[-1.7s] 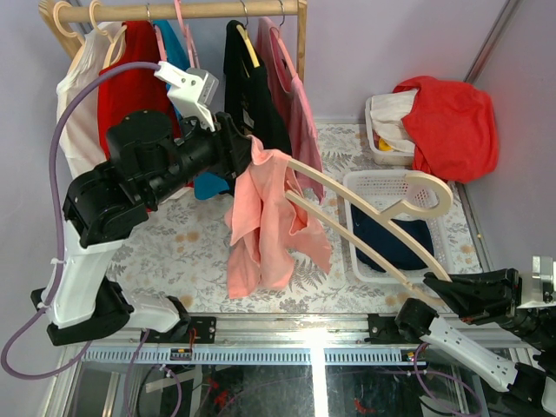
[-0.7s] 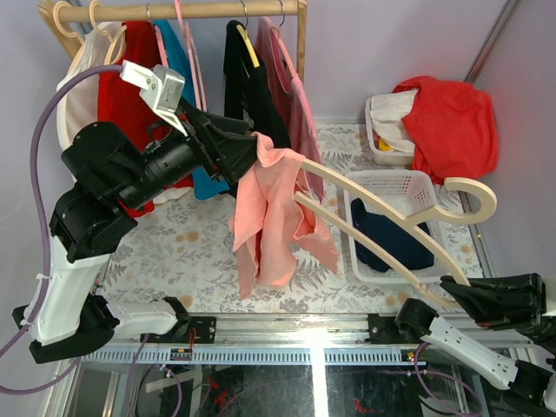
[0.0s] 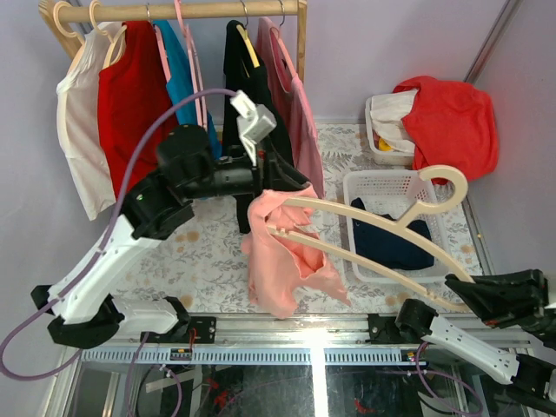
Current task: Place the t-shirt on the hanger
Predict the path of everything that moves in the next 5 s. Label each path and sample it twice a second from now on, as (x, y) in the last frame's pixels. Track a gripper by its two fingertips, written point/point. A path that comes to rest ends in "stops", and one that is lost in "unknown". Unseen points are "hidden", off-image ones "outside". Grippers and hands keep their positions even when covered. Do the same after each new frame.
salmon pink t-shirt: (287, 251) (282, 245) (279, 242) (277, 244) (268, 257) (263, 257) (266, 256) (265, 257) (266, 259) (270, 256) (270, 257)
beige plastic hanger: (376, 231) (365, 226) (356, 221) (349, 218) (329, 225) (322, 225) (330, 222) (324, 223) (332, 226) (349, 225) (339, 232)
left gripper: (308, 181)/(310, 186) (294, 177)/(295, 182) (283, 174)/(284, 179) (279, 174)/(278, 178) (252, 187)/(250, 191) (244, 193)/(241, 196) (252, 189)/(249, 192) (264, 194)/(261, 198) (267, 202)/(262, 209) (277, 203)/(269, 219) (288, 215)/(278, 237)
right gripper: (447, 275)/(446, 282) (437, 269)/(434, 275) (428, 263)/(425, 269) (421, 259)/(418, 265) (401, 258)/(398, 264) (392, 257)/(389, 262) (400, 254)/(397, 260) (392, 252)/(390, 258) (390, 251)/(387, 257) (391, 251)/(388, 256) (383, 257)/(380, 263)

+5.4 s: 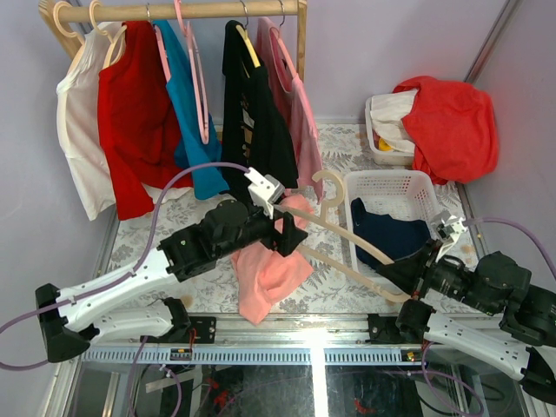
beige plastic hanger: (332, 241) (327, 241) (323, 245) (318, 261) (315, 260) (335, 262) (358, 284) (365, 284) (397, 269) stops
left gripper: (307, 233)/(287, 255) (309, 246)/(288, 271) (307, 245)/(288, 272) (284, 238)/(278, 271) (294, 236)/(291, 267) (317, 243)/(315, 261) (336, 260)/(334, 274) (322, 237)/(318, 271) (292, 210)/(282, 245) (312, 238)/(294, 268) (296, 236)/(284, 259)
right gripper: (379, 265)/(376, 270) (376, 263)/(374, 268) (377, 268)/(374, 273) (373, 274)/(370, 280) (368, 276)/(363, 283) (374, 266)/(368, 285) (361, 256)/(361, 275) (365, 259)/(365, 267) (395, 251)/(392, 256) stops

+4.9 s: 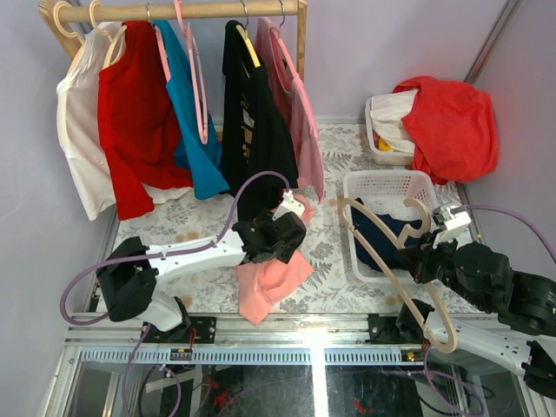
beige plastic hanger: (400, 268) (392, 270) (365, 279) (372, 276) (382, 274) (397, 277) (399, 278) (400, 276) (392, 278) stops
left gripper: (300, 237)/(286, 262) (272, 230)/(269, 234) (264, 228)/(260, 231) (258, 231)/(253, 242) (263, 236)/(255, 253) (313, 241)/(297, 264) (311, 232)/(291, 260) (306, 230)/(287, 256) (280, 236)/(272, 251) (283, 235)/(273, 253) (300, 231)/(286, 260)
right gripper: (398, 249)/(395, 255) (390, 252)/(388, 257) (363, 265)/(360, 270) (369, 261)/(367, 266) (378, 258)/(376, 263) (394, 258)/(391, 263) (397, 259)/(395, 264) (398, 258)/(396, 263) (391, 260)/(388, 265) stops

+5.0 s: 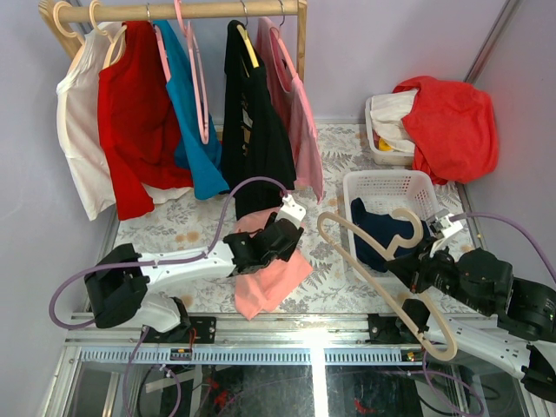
beige plastic hanger: (388, 278) (388, 278) (388, 279) (389, 279) (389, 279) (389, 279) (389, 279) (389, 279) (389, 279) (385, 279) (362, 278)
left gripper: (301, 231)/(287, 261) (296, 235)/(281, 264) (298, 237)/(283, 266) (306, 233)/(289, 261) (306, 228)/(288, 258) (304, 228)/(286, 258) (304, 234)/(285, 262) (307, 233)/(289, 259) (305, 235)/(289, 256) (296, 239)/(291, 244) (292, 227)/(289, 230)
right gripper: (387, 261)/(384, 266) (387, 261)/(384, 266) (387, 261)/(384, 267) (387, 262)/(385, 267) (387, 262)/(385, 267) (387, 262)/(385, 267) (387, 262)/(385, 267) (387, 262)/(385, 267) (387, 261)/(385, 267) (384, 261)/(381, 266) (361, 265)/(358, 270)

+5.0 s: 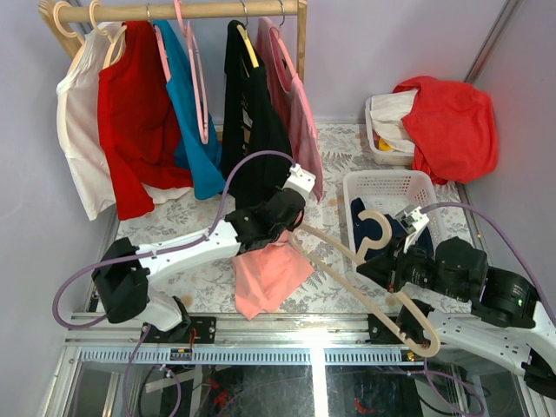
salmon pink t-shirt: (269, 260) (269, 259) (268, 257) (266, 255) (265, 249) (266, 237) (259, 219) (261, 234) (264, 243) (265, 246) (263, 237)
beige plastic hanger: (361, 278) (341, 274) (343, 265) (338, 259) (327, 249) (329, 230) (334, 209) (334, 230) (342, 242) (335, 241) (324, 238)
left gripper: (292, 226)/(288, 229) (282, 222)/(278, 225) (277, 218)/(274, 222) (271, 216)/(268, 219) (264, 209)/(260, 213) (255, 190)/(252, 194) (242, 182)/(239, 186) (259, 192)/(255, 196) (275, 207)/(272, 212) (292, 227)/(288, 231) (296, 239)/(293, 243)
right gripper: (359, 265)/(356, 270) (340, 260)/(337, 265) (341, 249)/(339, 255) (338, 245)/(335, 251) (325, 236)/(323, 241) (329, 218)/(326, 223) (335, 198)/(332, 203) (328, 220)/(326, 225) (336, 231)/(334, 236) (332, 227)/(329, 232) (320, 223)/(317, 228)

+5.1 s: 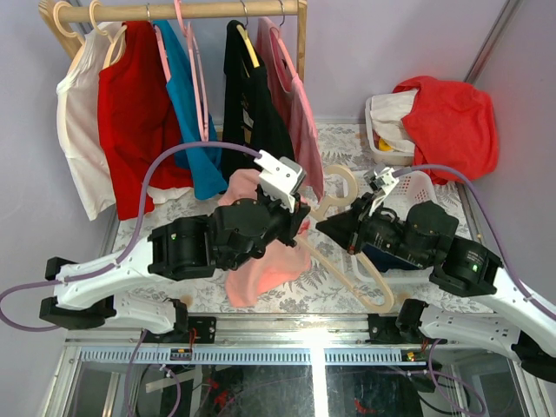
salmon pink t-shirt: (263, 235) (262, 233) (274, 230) (274, 229) (274, 227) stops
beige plastic hanger: (322, 238) (320, 237) (339, 236) (338, 236) (340, 234) stops
left gripper: (297, 241)/(294, 245) (348, 236)/(344, 242) (283, 209)/(294, 218) (293, 230)/(316, 239) (290, 224)/(314, 231) (283, 212)/(312, 218) (287, 205)/(312, 211) (295, 214)/(320, 220) (299, 213)/(322, 219) (290, 199)/(312, 206) (293, 195)/(310, 201)
right gripper: (318, 222)/(315, 228) (320, 220)/(317, 225) (340, 228)/(337, 233) stops

